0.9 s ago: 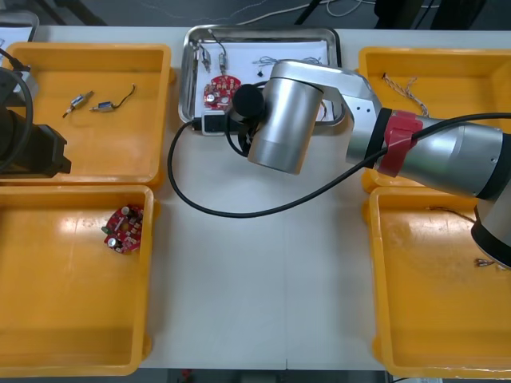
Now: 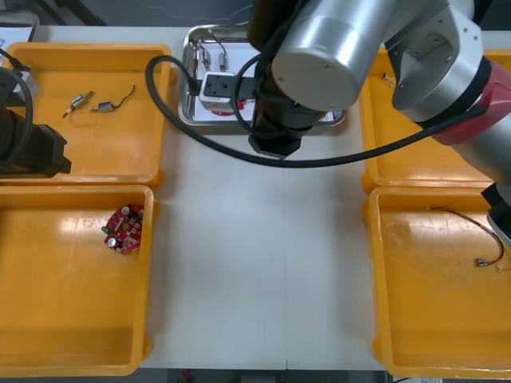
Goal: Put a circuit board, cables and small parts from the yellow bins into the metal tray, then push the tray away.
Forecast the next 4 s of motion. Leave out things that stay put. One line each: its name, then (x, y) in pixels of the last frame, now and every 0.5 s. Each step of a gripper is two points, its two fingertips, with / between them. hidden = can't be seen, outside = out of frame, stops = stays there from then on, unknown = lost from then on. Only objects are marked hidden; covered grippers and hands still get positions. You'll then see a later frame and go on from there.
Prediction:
robot's right gripper: (263, 147)/(269, 118) (323, 148)/(340, 124) (389, 155)/(415, 142) (437, 156)/(467, 151) (475, 173)/(508, 173) (479, 190)/outside (473, 191)/(504, 194) (470, 201)/(500, 204) (470, 202)/(500, 205)

